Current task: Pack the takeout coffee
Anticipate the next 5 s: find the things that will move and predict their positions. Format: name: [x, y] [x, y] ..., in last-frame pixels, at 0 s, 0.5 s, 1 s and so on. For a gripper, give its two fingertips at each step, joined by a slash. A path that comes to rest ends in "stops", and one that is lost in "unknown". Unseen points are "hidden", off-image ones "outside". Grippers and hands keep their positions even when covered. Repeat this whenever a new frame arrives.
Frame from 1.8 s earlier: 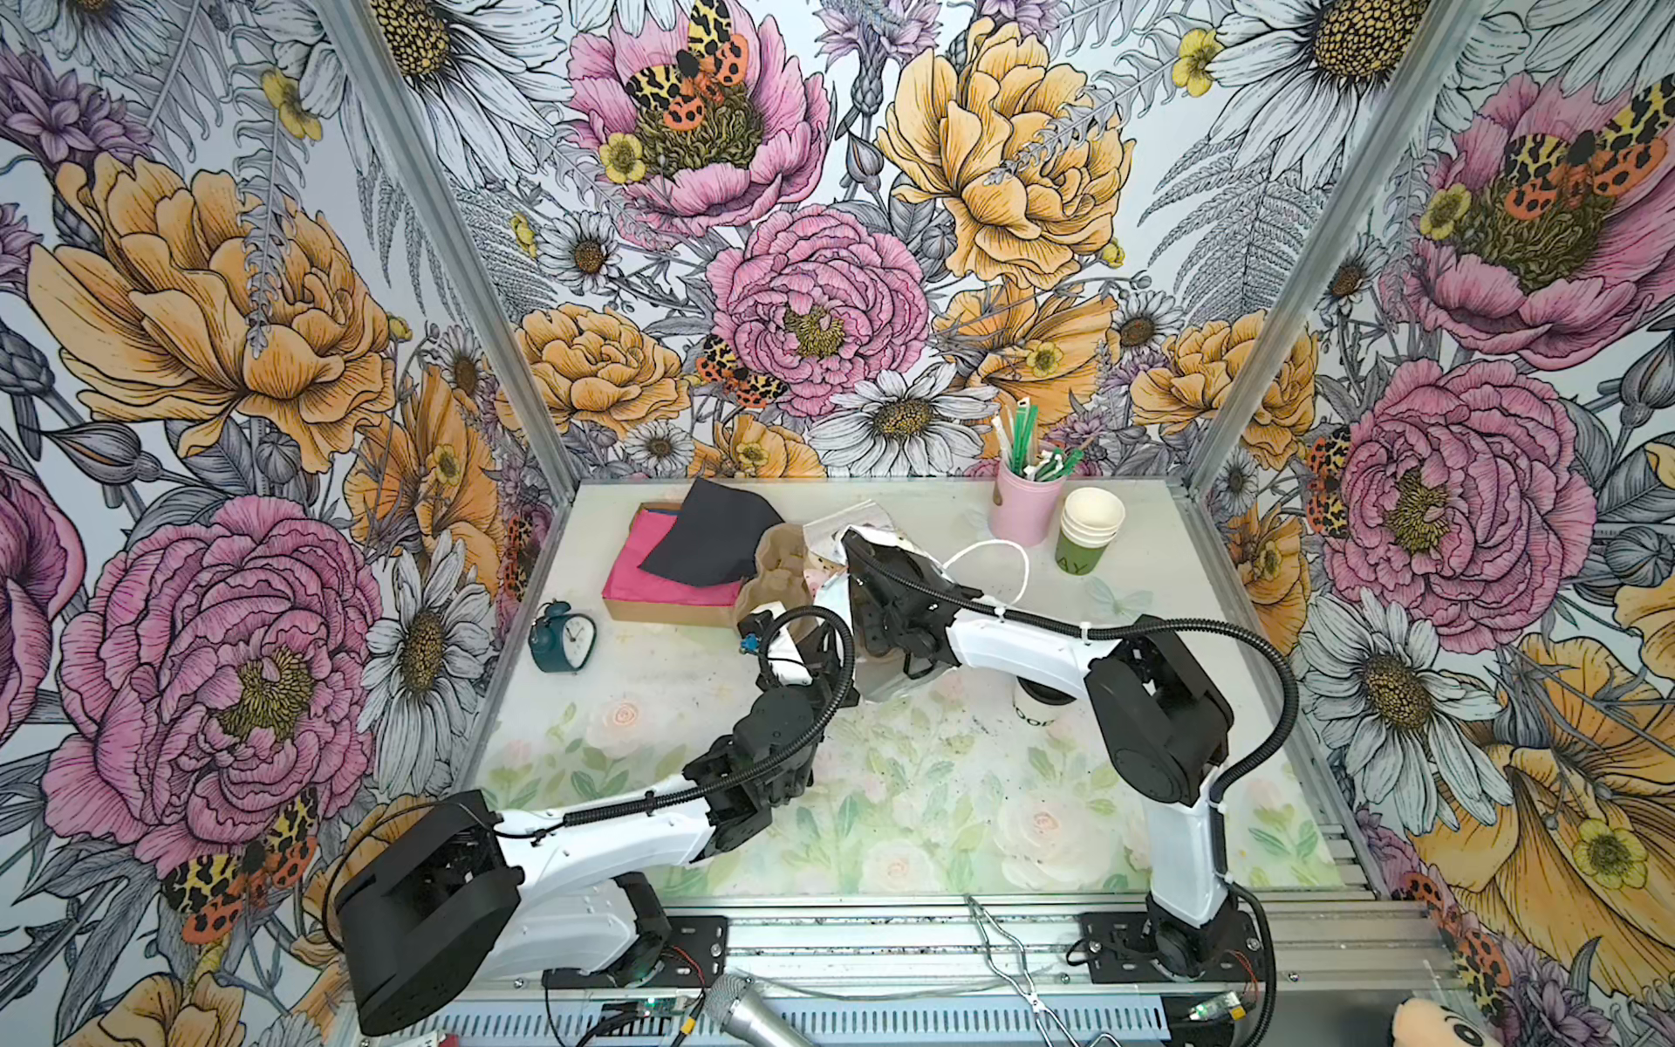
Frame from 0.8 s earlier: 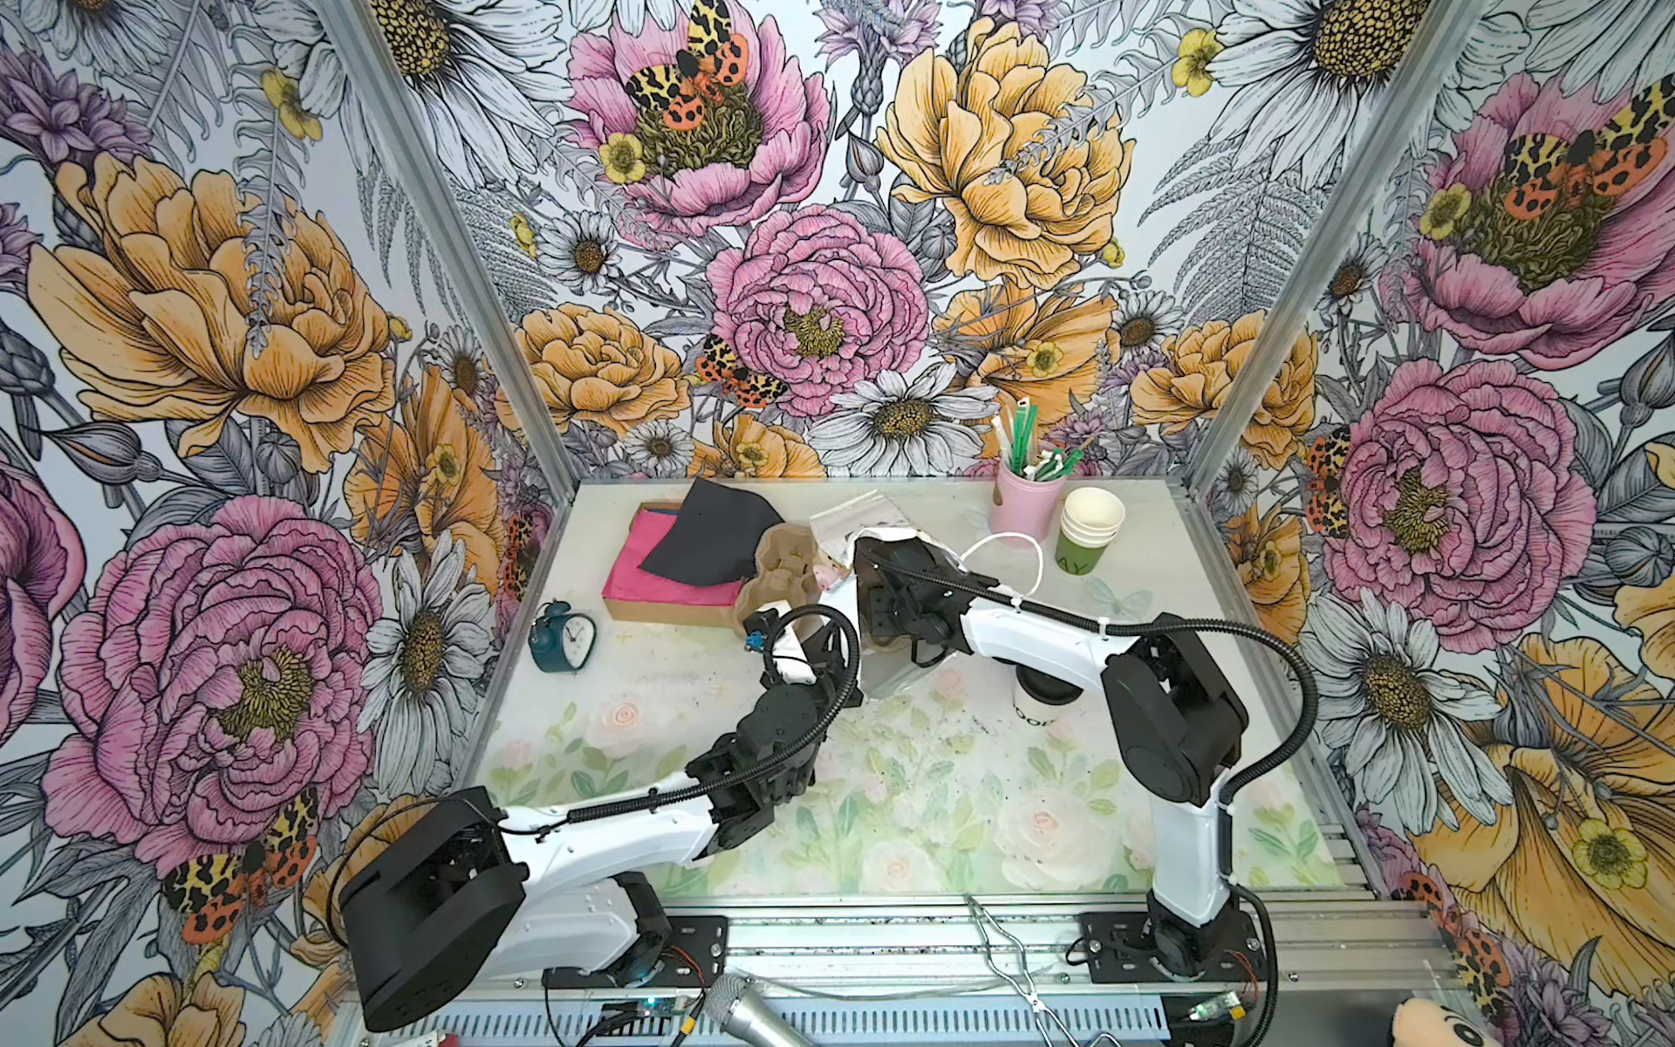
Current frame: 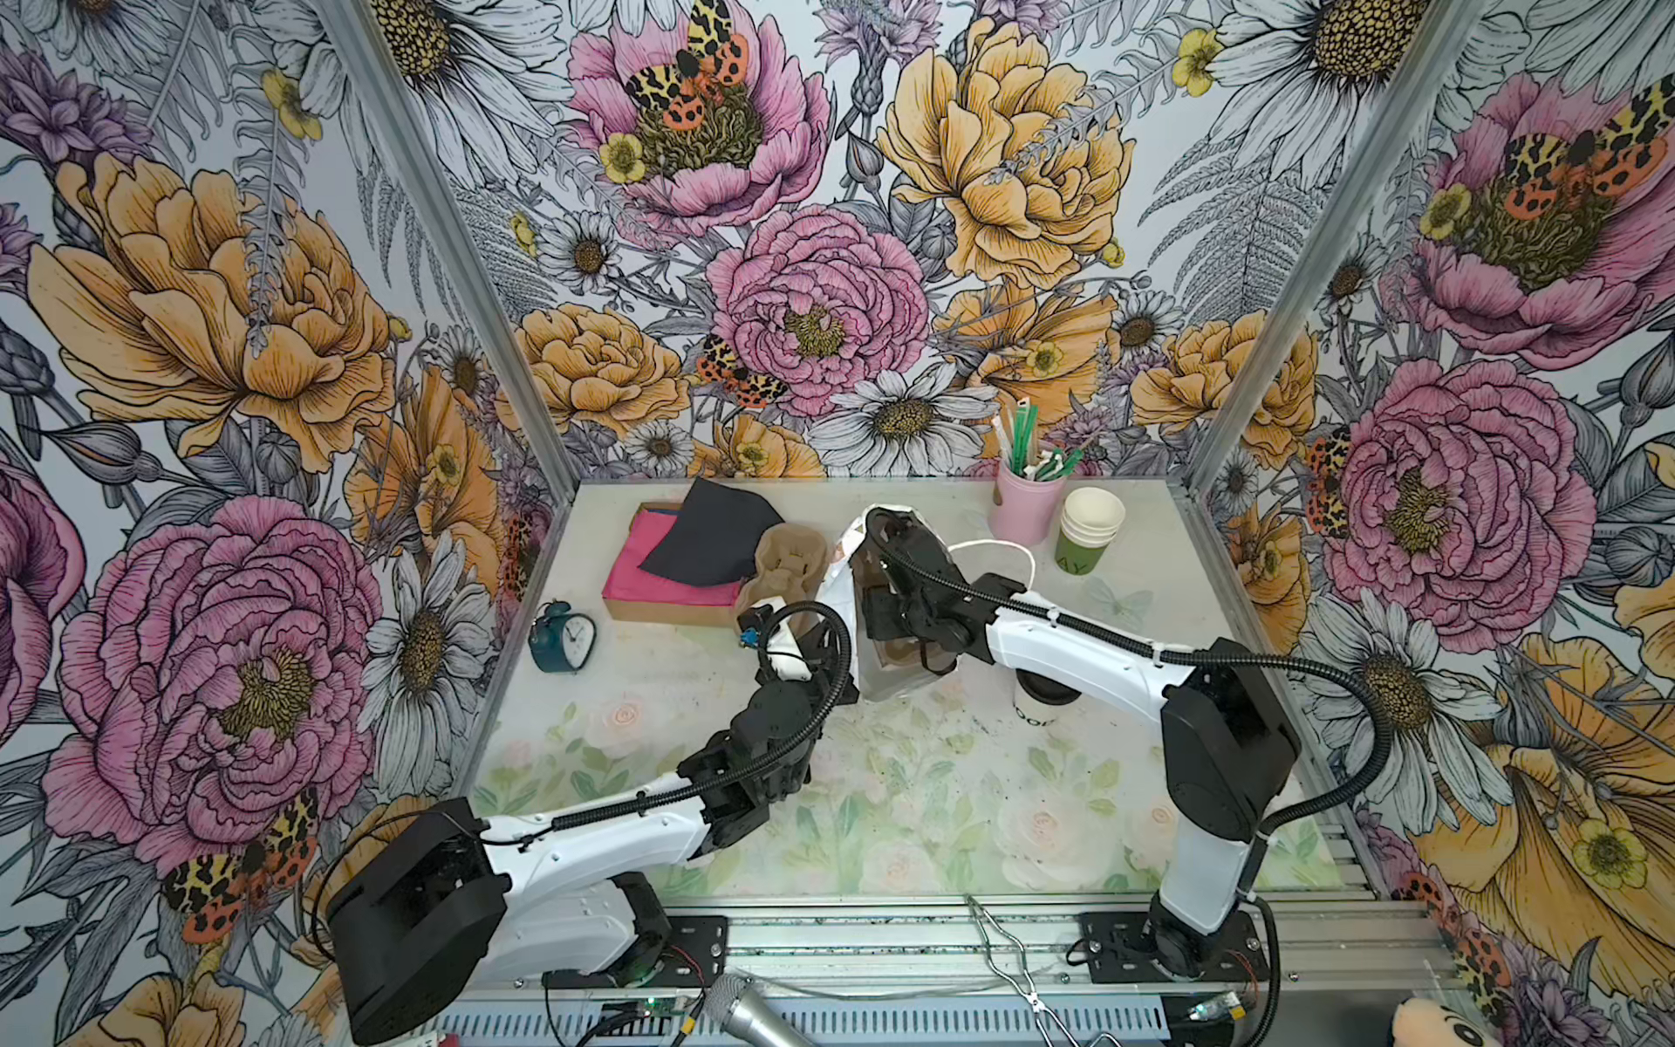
patterned paper gift bag: [890, 599] [892, 597] [892, 594] [890, 590] [885, 582] [896, 574] [937, 573] [952, 573] [953, 573] [942, 575] [929, 583]
robot's left gripper: [832, 621]/[833, 621] [833, 620]/[834, 619] [833, 619]/[834, 619] [834, 606]/[835, 605] [805, 588]/[814, 583] [763, 548]/[805, 526] [758, 537]/[807, 519] [761, 550]/[814, 534] [762, 562]/[819, 547] [760, 572]/[817, 557] [754, 579]/[809, 563]
robot's right gripper: [865, 608]/[903, 603] [863, 611]/[902, 604] [856, 601]/[910, 582] [855, 577]/[911, 549] [876, 543]/[937, 517] [903, 534]/[968, 516] [908, 519]/[974, 508] [995, 509]/[1058, 509] [1013, 529]/[1059, 532] [1011, 533]/[1013, 533] [960, 514]/[961, 513]

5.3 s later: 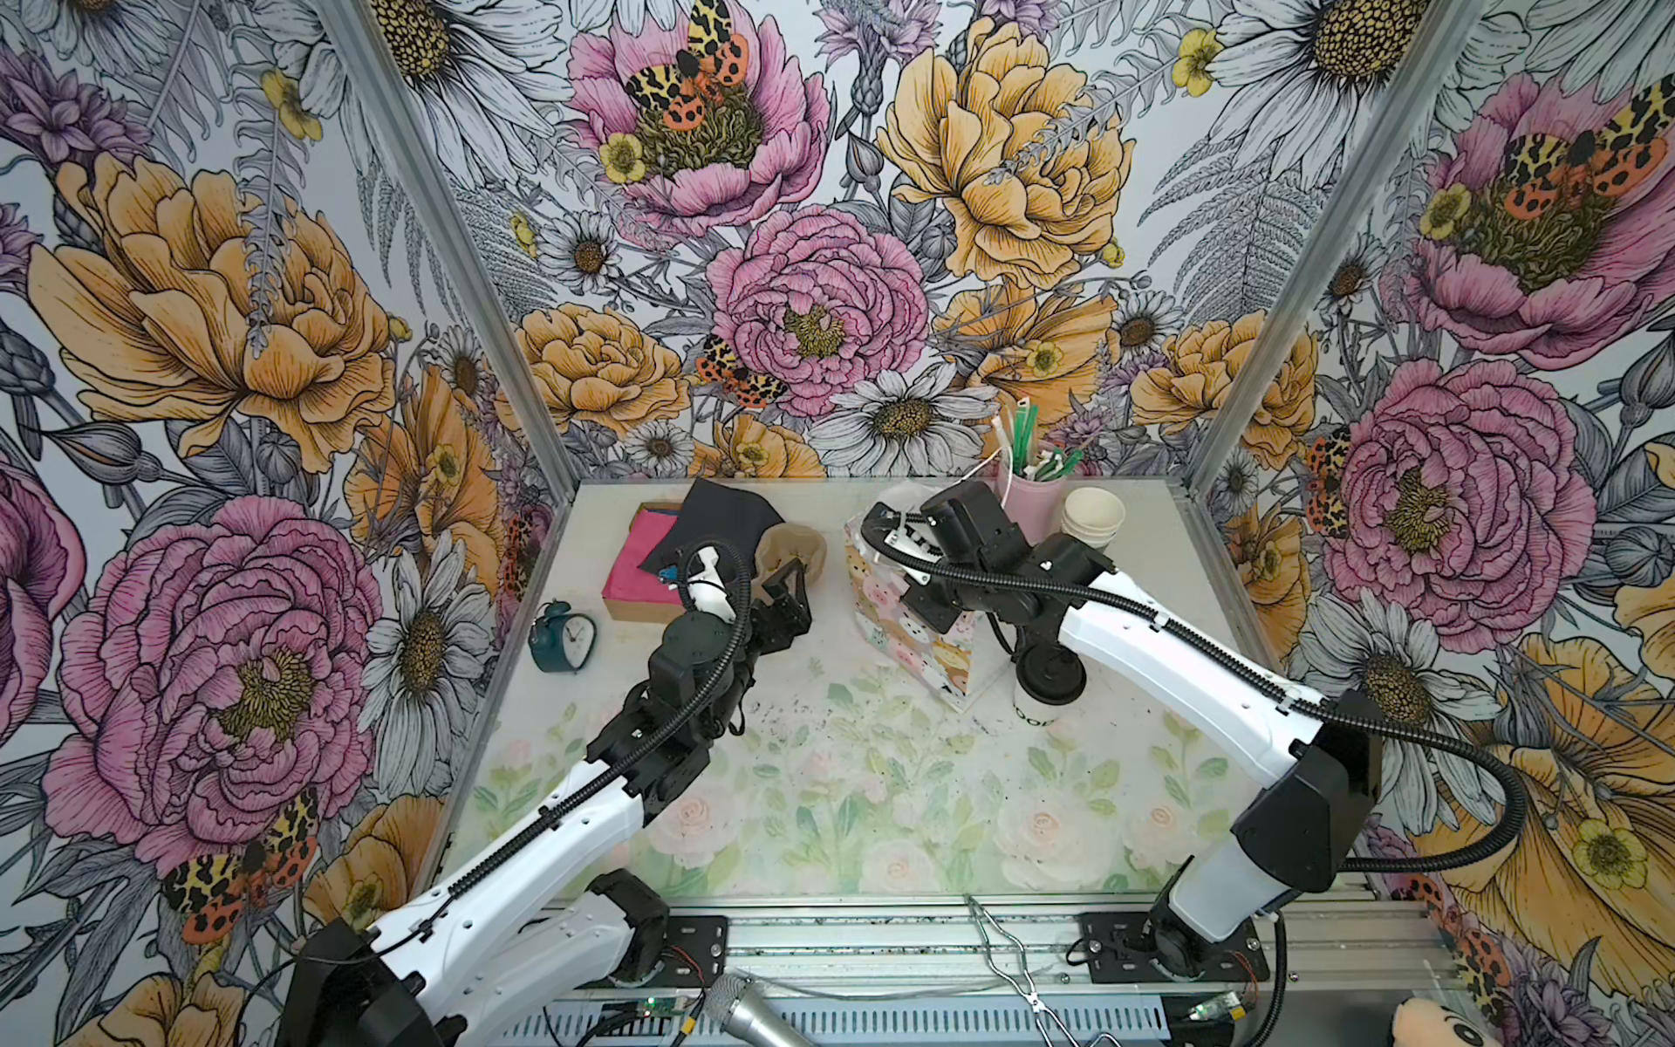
patterned paper gift bag: [919, 597] [892, 635] [883, 644] [887, 644] [888, 644] [881, 627] [880, 628] [874, 641] [864, 653] [854, 665] [830, 666]
brown pulp cup carrier: hidden hidden hidden [882, 678] [880, 678] [878, 651] [877, 624] [869, 619] [855, 637] [842, 673] [834, 683]
robot's left gripper: [743, 581]/[798, 563] [711, 540]/[772, 525] [723, 529]/[778, 525] [795, 526]/[831, 530] [825, 548]/[847, 553] [822, 539]/[823, 539] [807, 531]/[808, 531] [818, 559]/[819, 559] [812, 535]/[813, 535] [811, 569]/[813, 569] [776, 568]/[777, 568]
robot's right gripper: [911, 578]/[912, 576] [887, 642]/[890, 635] [854, 699]/[869, 632] [921, 631]/[969, 560] [964, 590]/[1028, 546] [964, 597]/[1028, 557] [953, 607]/[1014, 572] [947, 637]/[1004, 599] [990, 589]/[1059, 560] [997, 585]/[1069, 565] [976, 585]/[1045, 563]

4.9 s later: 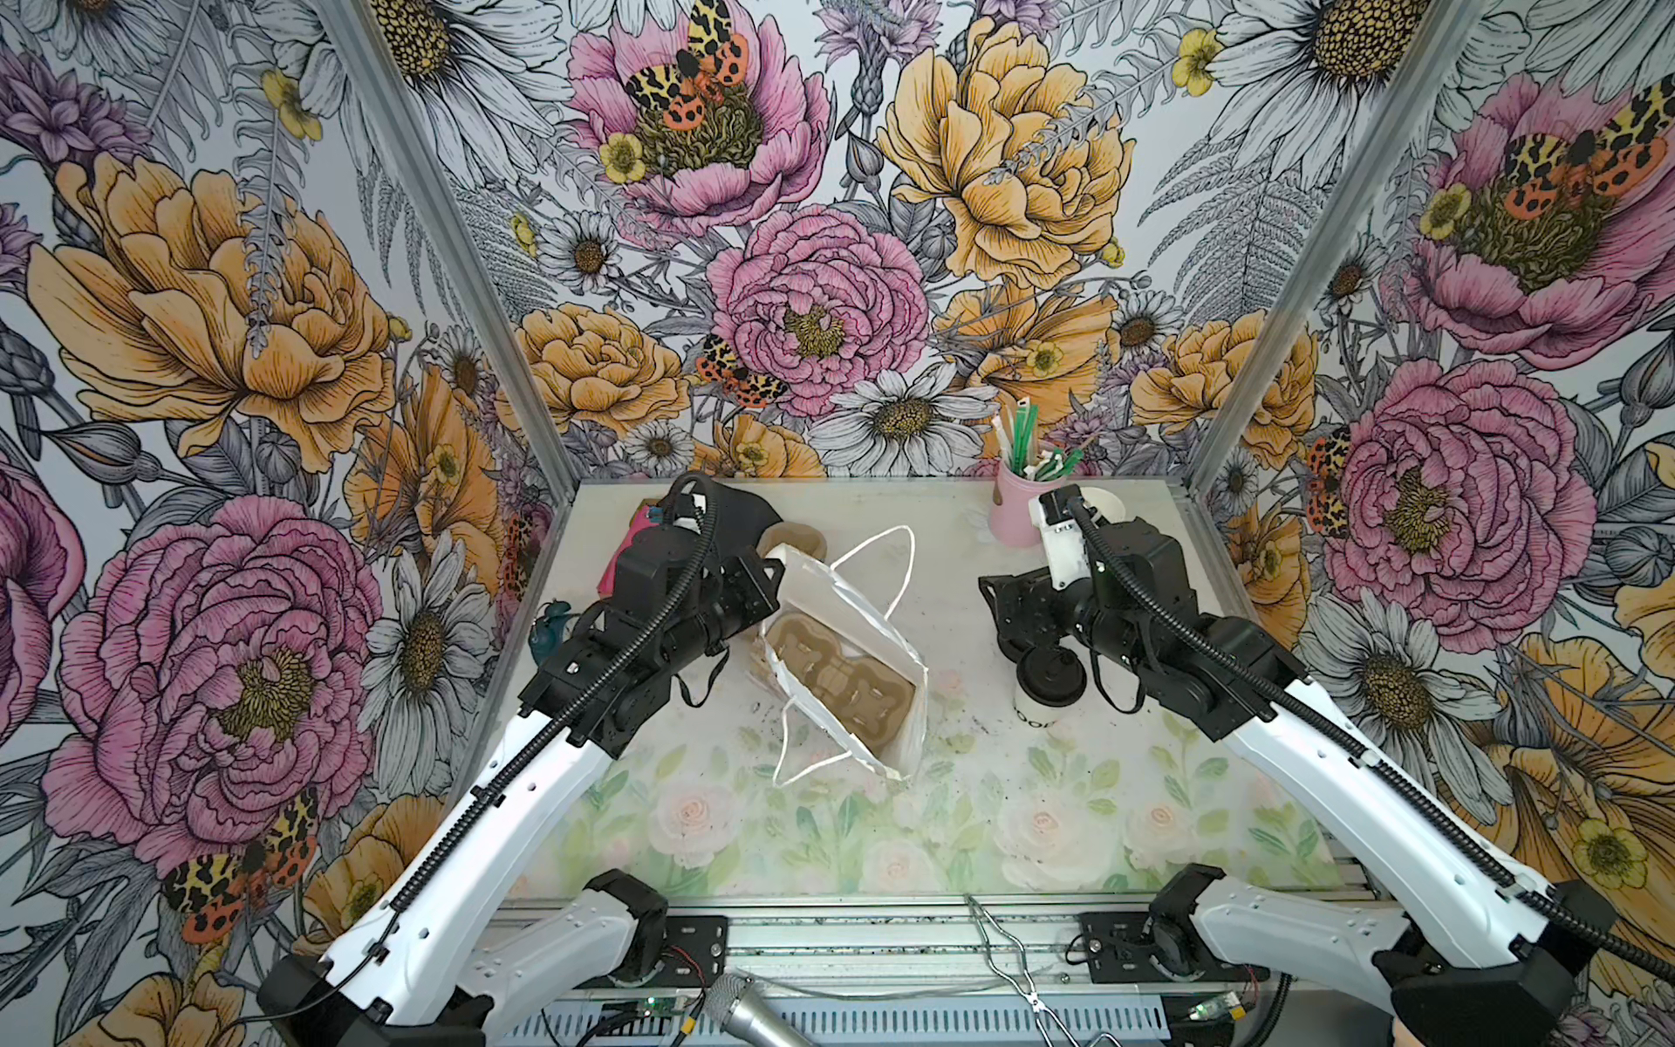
patterned paper gift bag: [837, 667] [802, 658] [792, 670] [798, 695] [805, 720] [835, 699] [843, 678] stops
brown pulp cup carrier: [840, 683] [810, 681] [798, 688] [798, 700] [798, 712] [832, 702] [842, 703] stops
robot's left gripper: [780, 567]/[781, 566] [752, 570]/[764, 563] [719, 564]/[733, 559] [728, 573]/[729, 572] [764, 586]/[765, 585] [806, 575]/[812, 572] [782, 548]/[814, 538] [763, 552]/[806, 556] [771, 578]/[791, 580] stops
robot's right gripper: [982, 582]/[1051, 561] [968, 593]/[1035, 571] [969, 592]/[1036, 570] [963, 597]/[1027, 573] [949, 610]/[1007, 582] [937, 637]/[988, 602] [941, 639]/[994, 606] [962, 631]/[1023, 601] [1012, 626]/[1083, 611] [1020, 653]/[1091, 640] [1022, 668]/[1092, 656]

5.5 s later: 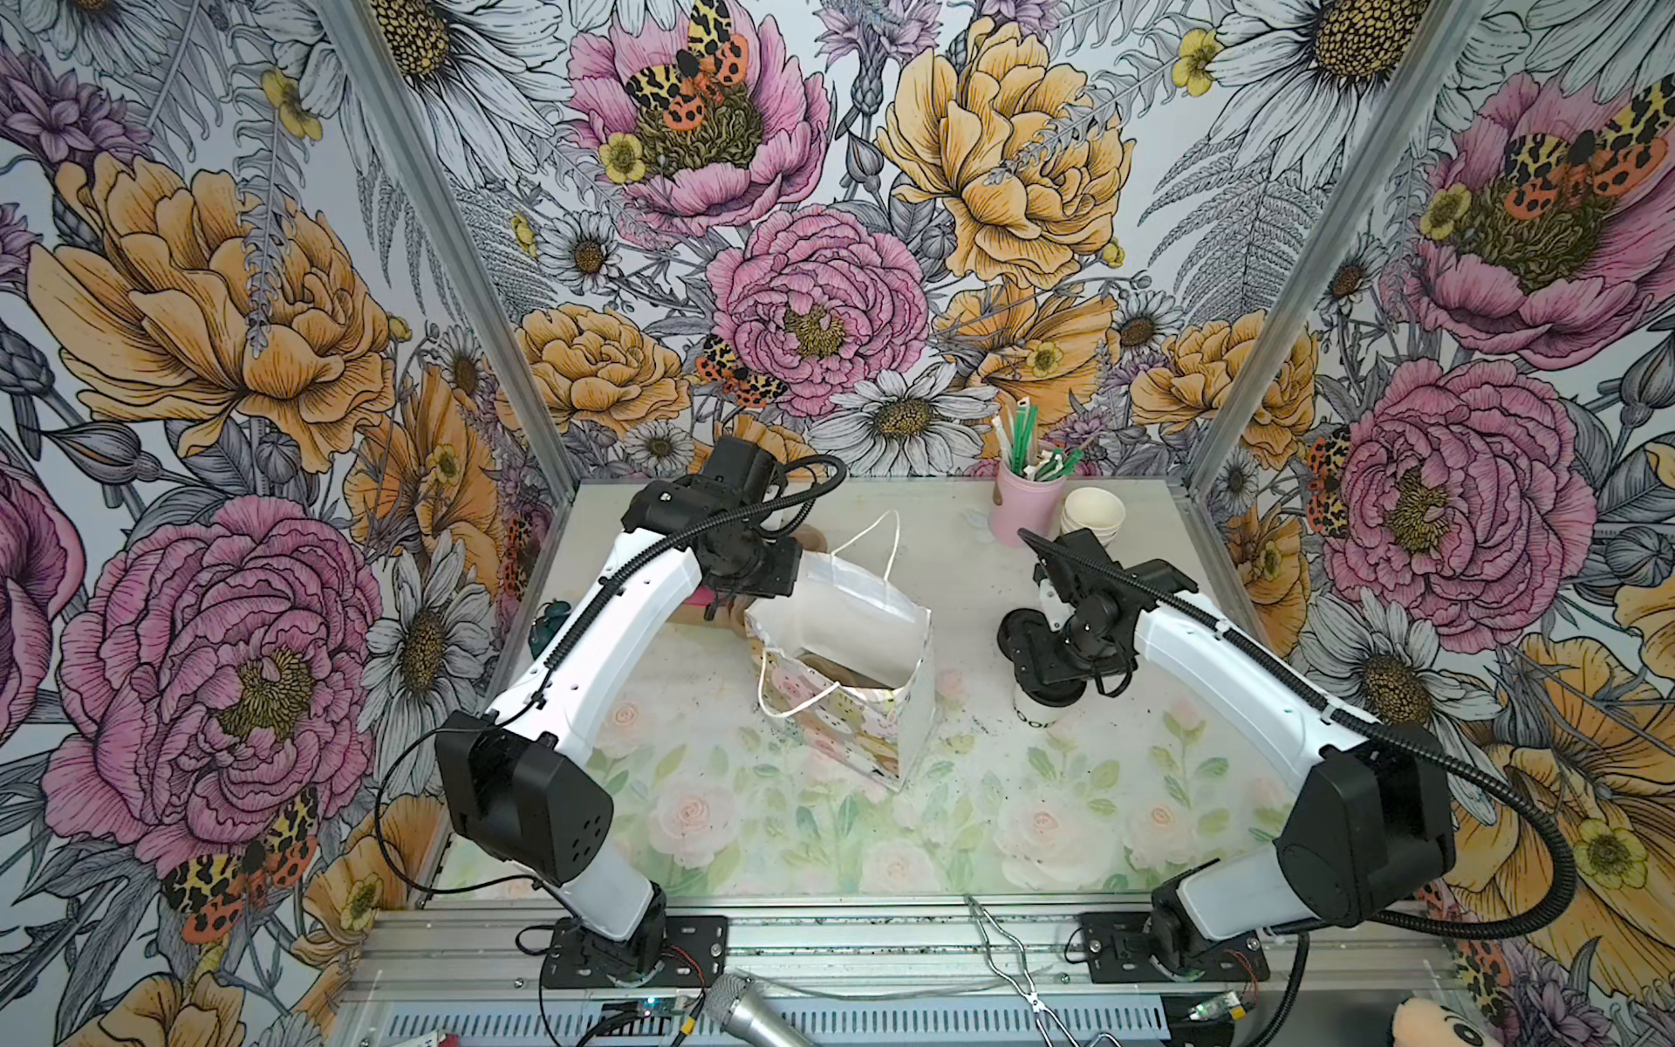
white coffee cup with black lid: [1047, 686] [1047, 686] [1047, 686] [1047, 683] [1042, 659] [1030, 611] [1006, 572] [975, 566] [921, 583] [875, 615] [856, 642]
robot's right gripper: [1020, 677]/[1089, 665] [1019, 681]/[1086, 669] [1017, 687]/[1082, 673] [1020, 686]/[1082, 674] [1020, 673]/[1081, 662] [1016, 610]/[1077, 600] [997, 580]/[1055, 560] [974, 578]/[1029, 551] [913, 604]/[963, 569] [866, 618]/[915, 579] [851, 655]/[898, 610]

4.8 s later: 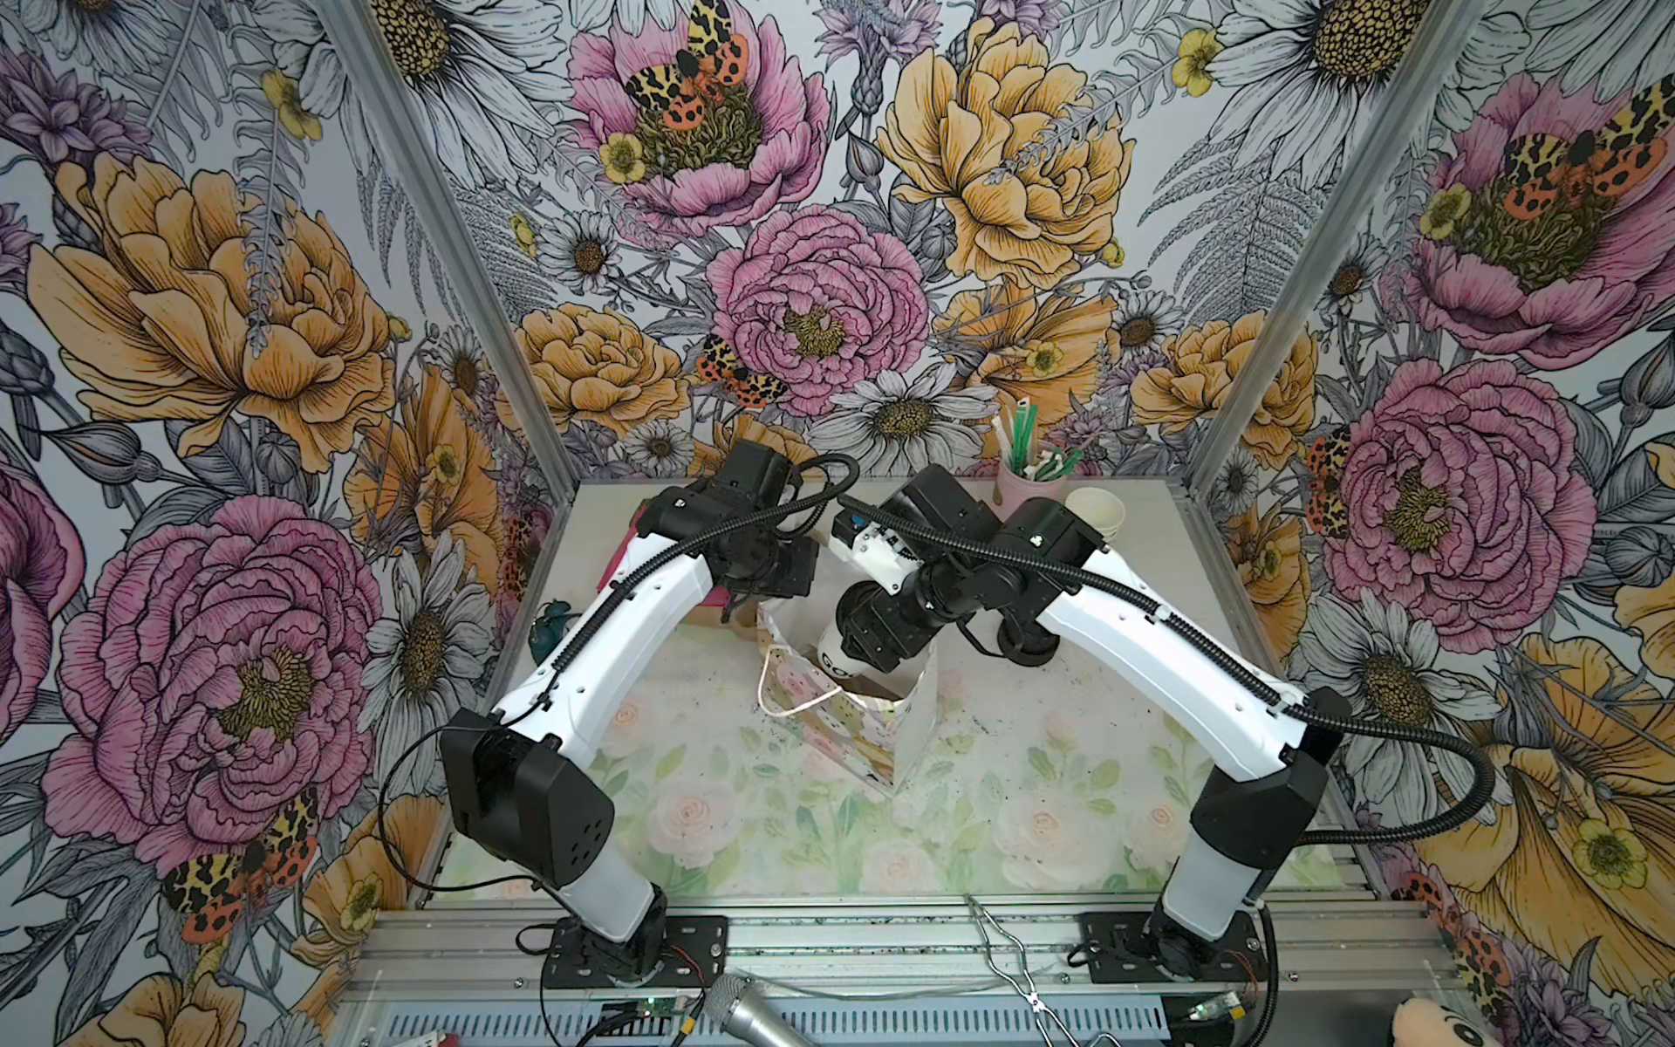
white coffee cup with black lid: [856, 636] [856, 649] [858, 667] [860, 675] hidden hidden hidden hidden hidden hidden hidden
robot's right gripper: [850, 646]/[897, 602] [852, 659]/[899, 614] [854, 682]/[898, 637] [853, 695]/[894, 650] [856, 704]/[897, 659] stops

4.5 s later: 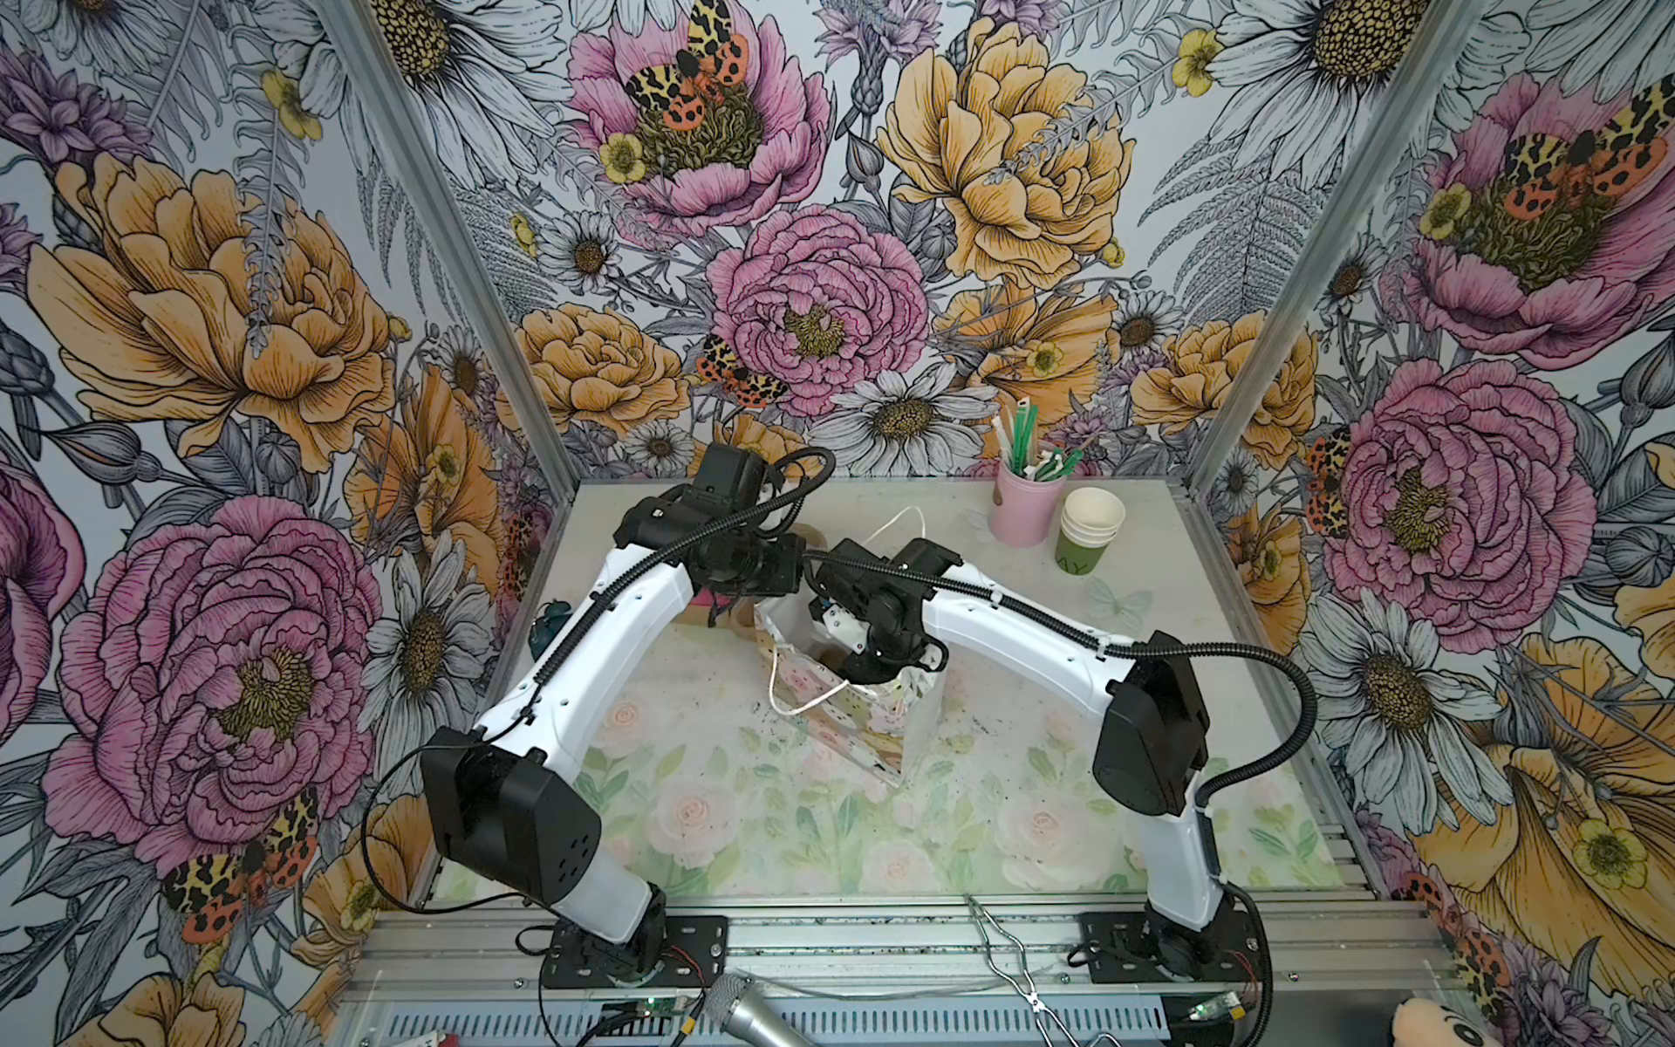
robot's right gripper: [857, 712]/[898, 668] [856, 712]/[898, 668] [856, 713]/[898, 668] [853, 715]/[900, 666] [850, 709]/[897, 661] [845, 699]/[894, 651] [844, 689]/[893, 641] [840, 682]/[891, 635] [840, 677]/[892, 630] [847, 654]/[882, 622] [856, 642]/[877, 623]

